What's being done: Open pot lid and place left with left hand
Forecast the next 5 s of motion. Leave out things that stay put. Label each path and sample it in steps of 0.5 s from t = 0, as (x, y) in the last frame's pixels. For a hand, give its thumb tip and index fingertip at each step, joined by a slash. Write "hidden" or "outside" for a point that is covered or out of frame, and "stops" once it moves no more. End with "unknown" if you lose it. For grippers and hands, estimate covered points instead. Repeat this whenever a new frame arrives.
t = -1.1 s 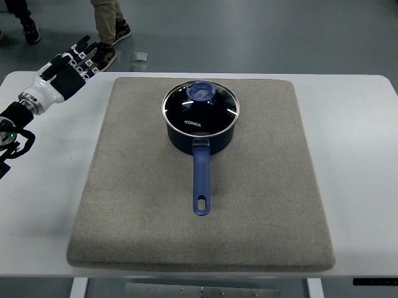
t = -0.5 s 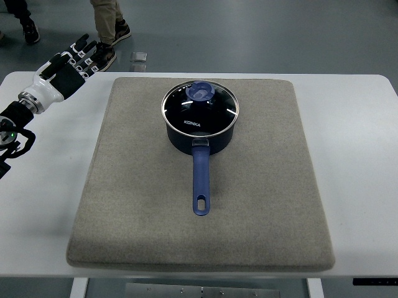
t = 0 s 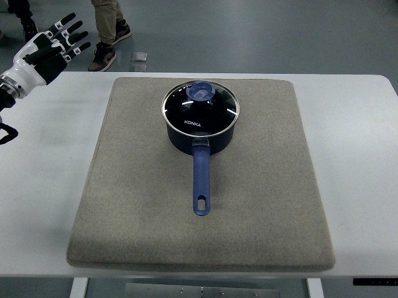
glass lid with blue knob: (200, 108) (200, 108) (200, 108) (200, 108) (200, 108) (200, 108) (200, 108) (200, 108) (197, 110) (192, 102) (188, 95)
left robot hand: (61, 48)/(75, 14) (88, 63)/(101, 16) (115, 77)/(131, 21) (140, 87)/(173, 35) (164, 98)/(206, 58) (171, 101)/(218, 74) (181, 104)/(219, 86) (183, 104)/(216, 86) (185, 104)/(211, 90) (182, 97)/(209, 83) (177, 89)/(205, 75)

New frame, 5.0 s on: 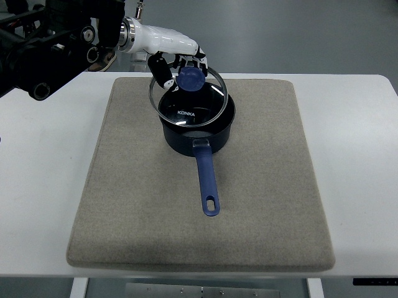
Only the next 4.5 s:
glass lid with blue knob: (188, 95) (168, 77) (120, 61) (107, 89) (116, 115) (120, 123) (125, 125) stops
left robot hand: (178, 89)/(206, 75) (162, 74)/(185, 55) (113, 58)/(133, 35) (102, 86)/(119, 65) (112, 113)/(127, 92) (115, 121)/(130, 102) (113, 125)/(135, 86) (111, 80)/(112, 36) (109, 53)/(101, 14) (105, 44)/(99, 15)

